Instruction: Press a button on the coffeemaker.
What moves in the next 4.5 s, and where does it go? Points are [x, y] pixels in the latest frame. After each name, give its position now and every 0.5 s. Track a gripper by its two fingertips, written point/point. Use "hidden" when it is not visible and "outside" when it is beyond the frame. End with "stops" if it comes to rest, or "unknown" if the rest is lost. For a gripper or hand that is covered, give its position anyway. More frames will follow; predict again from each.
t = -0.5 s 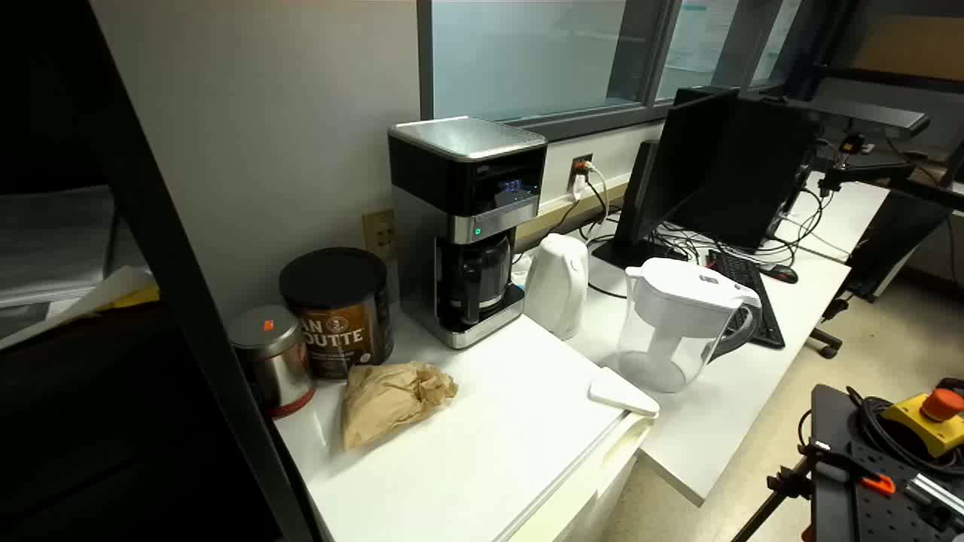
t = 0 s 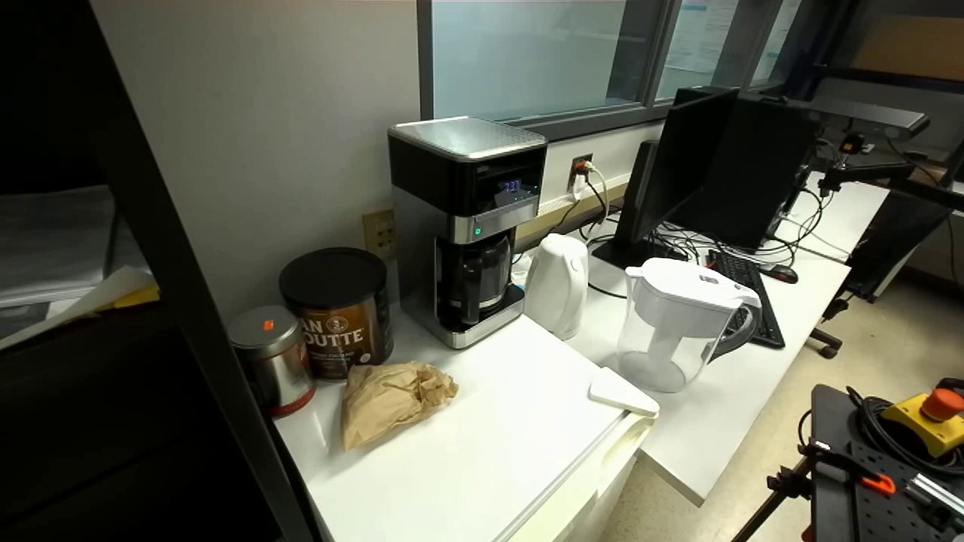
gripper: outside [907, 192]/[918, 230] [770, 205]/[764, 240] [662, 209]/[659, 219] [605, 196]/[605, 198] [568, 199]/[568, 200] [543, 209]/[543, 210] [537, 209]/[537, 210] [539, 214]/[539, 215] [566, 221]/[566, 221]

